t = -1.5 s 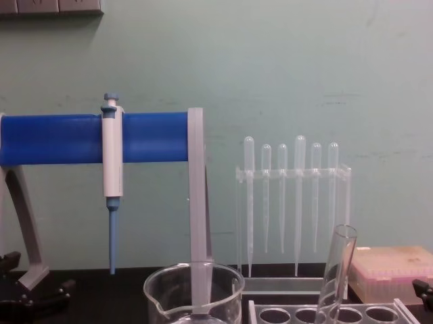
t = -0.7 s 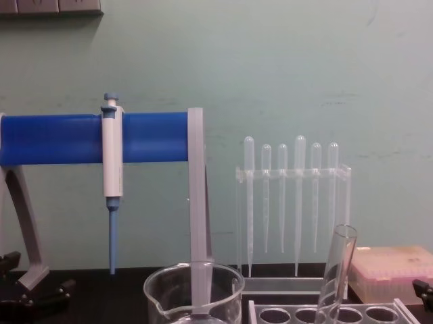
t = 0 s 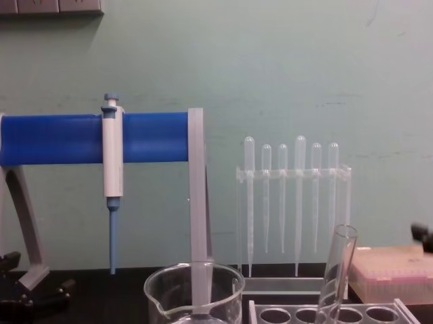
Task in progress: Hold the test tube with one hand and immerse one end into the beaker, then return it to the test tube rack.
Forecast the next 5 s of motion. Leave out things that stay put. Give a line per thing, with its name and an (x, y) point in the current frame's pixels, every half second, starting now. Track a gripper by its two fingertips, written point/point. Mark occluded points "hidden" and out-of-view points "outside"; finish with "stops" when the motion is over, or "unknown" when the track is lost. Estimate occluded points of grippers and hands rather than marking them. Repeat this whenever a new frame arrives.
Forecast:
glass test tube: (327, 315) (327, 315) (327, 315) (327, 315) (327, 315) (327, 314) (329, 310) (331, 306) (336, 265) (334, 197) (331, 179)
robot's right gripper: (417, 234)/outside (427, 224)/outside outside/(423, 272) (362, 309)/(369, 257) (322, 294)/(334, 250) (322, 294)/(335, 249) (323, 283)/(331, 256) (329, 274)/(332, 263) (339, 222)/(342, 213) (335, 140)/(336, 135) (329, 128)/(329, 123)

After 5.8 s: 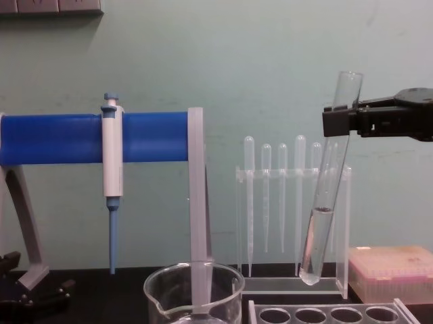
glass test tube: (330, 178) (330, 178) (330, 178) (330, 178) (330, 178) (330, 178) (330, 178) (330, 178) (330, 178) (330, 178) (324, 171)

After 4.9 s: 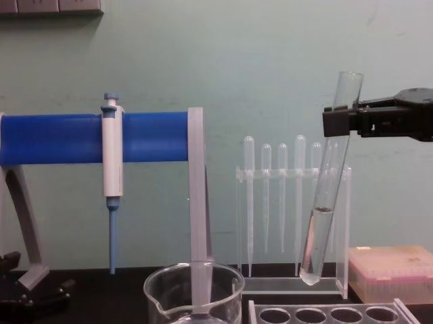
glass test tube: (330, 178) (297, 143) (263, 121) (225, 162) (213, 230) (209, 274) (208, 286) (208, 298) (208, 306) stops
robot's right gripper: (329, 127)/(330, 122) (311, 90)/(312, 87) (255, 61)/(256, 59) (216, 114)/(218, 109) (205, 184)/(208, 177) (199, 230)/(202, 220) (194, 254)/(198, 243) (201, 262)/(205, 250) (197, 263)/(201, 251) stops

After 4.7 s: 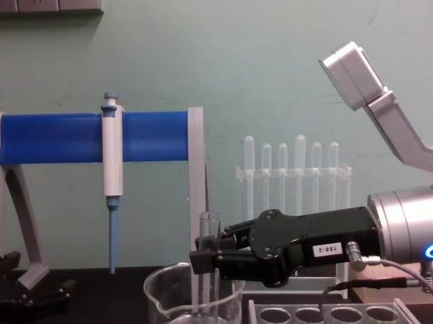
glass test tube: (207, 305) (207, 305) (207, 305) (207, 305) (207, 305) (207, 305) (207, 305) (207, 305) (207, 299) (208, 288) (209, 277)
robot's right gripper: (197, 262)/(201, 251) (197, 262)/(201, 251) (197, 262)/(201, 251) (197, 262)/(201, 251) (197, 262)/(201, 251) (197, 262)/(201, 251) (197, 262)/(201, 251) (197, 262)/(201, 251) (197, 262)/(201, 251) (197, 262)/(201, 251) (199, 231)/(202, 220)

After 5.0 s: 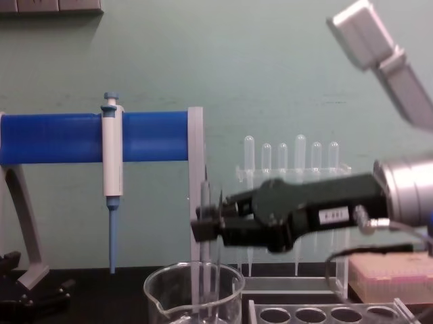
glass test tube: (209, 277) (223, 171) (302, 179) (341, 211) (347, 234) (338, 255) (334, 283) (331, 302) (329, 308) (331, 310) (332, 312)
robot's right gripper: (199, 231)/(202, 220) (216, 124)/(218, 115) (299, 121)/(299, 112) (351, 174)/(350, 163) (348, 189)/(348, 178) (337, 208)/(338, 197) (332, 240)/(333, 228) (330, 261)/(331, 248) (329, 267)/(329, 254) (324, 258)/(329, 222) (370, 162)/(404, 134)

